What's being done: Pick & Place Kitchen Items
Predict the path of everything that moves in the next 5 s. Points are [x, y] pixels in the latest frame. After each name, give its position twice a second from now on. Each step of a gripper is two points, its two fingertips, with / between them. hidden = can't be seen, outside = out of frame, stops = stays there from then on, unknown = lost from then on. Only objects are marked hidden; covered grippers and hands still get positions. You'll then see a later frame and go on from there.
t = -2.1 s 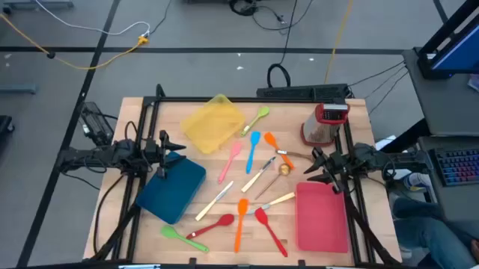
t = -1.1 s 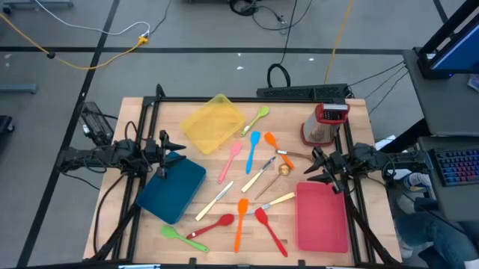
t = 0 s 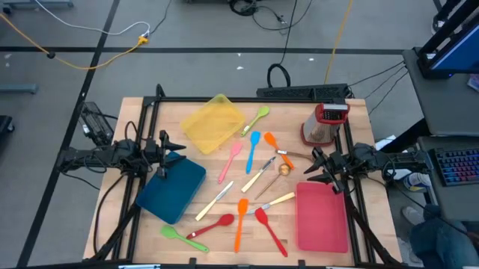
robot's right gripper: [305, 181]/[302, 176] [305, 181]/[302, 176] [305, 181]/[302, 176] [305, 181]/[302, 176] [305, 181]/[302, 176] [305, 181]/[302, 176] [305, 181]/[302, 176] [305, 181]/[302, 176] [305, 181]/[302, 176] [305, 181]/[303, 175] [300, 163]/[299, 158]

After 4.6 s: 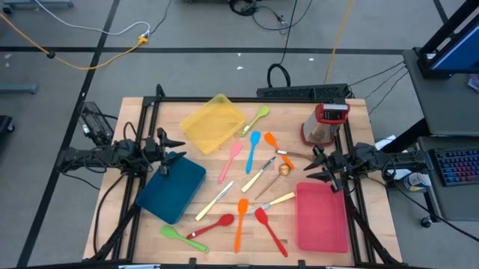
robot's left gripper: [186, 144]/[187, 153] [184, 142]/[185, 151] [183, 141]/[184, 150] [172, 142]/[172, 152] [205, 131]/[206, 141] [211, 111]/[217, 119] stops
robot's right gripper: [304, 178]/[302, 173] [300, 161]/[299, 156] [300, 149]/[302, 144] [301, 147]/[302, 142] [295, 147]/[296, 143] [286, 155]/[288, 147] [286, 155]/[289, 148] [291, 156]/[294, 149] [292, 154]/[293, 153] [291, 151]/[292, 150] [281, 156]/[282, 154]

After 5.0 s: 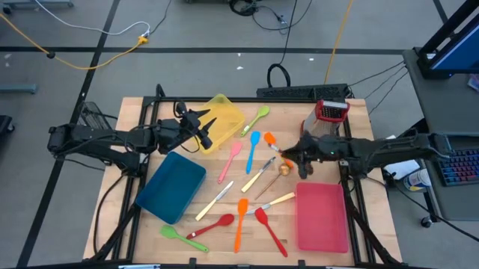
wooden spoon with metal handle tip: [299, 158] [299, 184] [306, 208] [317, 212] [323, 214] [329, 217] [326, 214] [320, 212] stops
robot's left gripper: [211, 110]/[217, 117] [211, 111]/[217, 119] [211, 112]/[217, 119] [211, 112]/[217, 119] [211, 111]/[217, 119] [211, 111]/[217, 119] [211, 112]/[217, 119] [211, 112]/[217, 119] [211, 112]/[217, 119] [222, 125]/[226, 133] [231, 134]/[234, 142]
robot's right gripper: [281, 156]/[282, 154] [284, 192]/[284, 190] [294, 203]/[294, 202] [308, 205]/[309, 204] [308, 205]/[309, 205] [314, 211]/[315, 211] [316, 202]/[318, 202] [312, 200]/[314, 200] [309, 204]/[313, 202] [307, 206]/[306, 203] [297, 177]/[297, 171]

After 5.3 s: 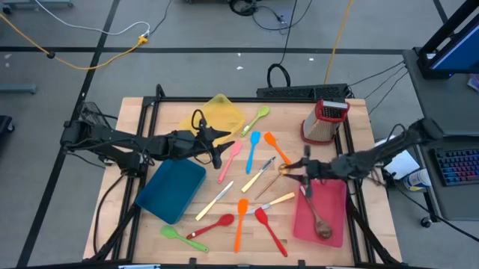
small copper ladle: [274, 180] [274, 180] [274, 180] [275, 181] [275, 180] [280, 182] [296, 199] [308, 202] [319, 206] stops
robot's right gripper: [283, 175]/[283, 169] [270, 181]/[268, 176] [273, 181]/[271, 177] [276, 180]/[275, 177] [275, 179]/[275, 178] [275, 180]/[275, 179] [296, 200]/[296, 200] [310, 197]/[310, 196] [319, 205]/[319, 205] [323, 206]/[323, 206] [318, 204]/[319, 203]

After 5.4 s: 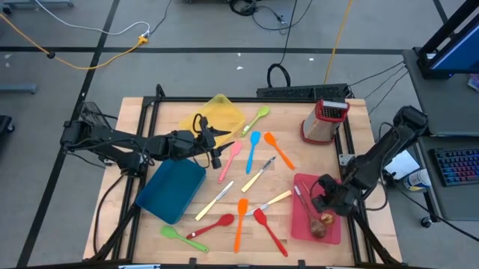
dark red silicone spoon: [212, 226] [212, 226] [212, 226] [212, 226] [212, 226] [211, 224] [213, 220] [232, 205] [243, 189] [247, 187] [252, 184]
robot's left gripper: [232, 132]/[235, 141] [236, 152]/[237, 161] [245, 183]/[245, 193] [236, 207]/[237, 217] [218, 224]/[220, 233] [216, 220]/[219, 228] [221, 217]/[222, 218] [239, 201]/[240, 202] [252, 183]/[252, 185] [264, 179]/[263, 181] [264, 178]/[264, 182]
robot's right gripper: [316, 206]/[319, 204] [300, 184]/[300, 179] [290, 169]/[291, 163] [273, 169]/[273, 156] [266, 163]/[265, 151] [265, 160]/[265, 148] [265, 160]/[265, 148] [271, 177]/[267, 166] [275, 193]/[271, 183] [270, 190]/[268, 183] [269, 187]/[269, 186]

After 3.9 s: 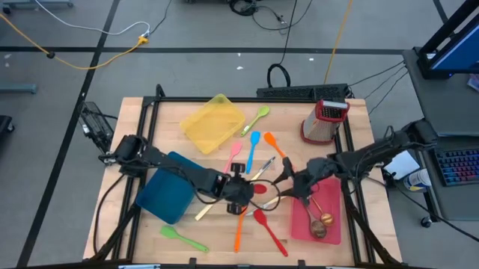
wooden spoon with metal handle tip: [311, 213] [311, 213] [311, 213] [311, 213] [311, 213] [311, 213] [311, 213] [310, 212] [304, 207] [299, 205] [299, 205]
small copper ladle: [319, 205] [319, 205] [319, 205] [319, 205] [319, 205] [319, 205] [319, 205] [317, 204] [310, 199] [305, 197] [305, 197]
dark red silicone spoon: [242, 190] [246, 187] [251, 184] [256, 182] [285, 194] [304, 219] [318, 203] [323, 180] [310, 186] [301, 198] [298, 205]
pink tray: [317, 208] [317, 208] [317, 208] [317, 208] [317, 208] [317, 208] [317, 208] [315, 207] [308, 201] [303, 200] [303, 200]
cream-handled knife: [269, 203] [269, 203] [269, 203] [269, 203] [269, 203] [269, 203] [269, 203] [268, 203] [262, 203] stops
robot's left gripper: [250, 185]/[250, 187] [264, 181]/[263, 183] [264, 179]/[264, 181] [264, 178]/[263, 182] [265, 171]/[265, 175] [264, 159]/[264, 163] [268, 155]/[268, 159] [267, 142]/[267, 146] [266, 135]/[267, 139] stops
robot's right gripper: [276, 195]/[271, 185] [272, 190]/[268, 182] [269, 186]/[268, 186] [272, 188]/[272, 188] [291, 199]/[291, 198] [316, 222]/[315, 221] [328, 202]/[328, 201] [328, 181]/[328, 179] [318, 188]/[318, 186] [314, 206]/[314, 201] [312, 212]/[312, 203]

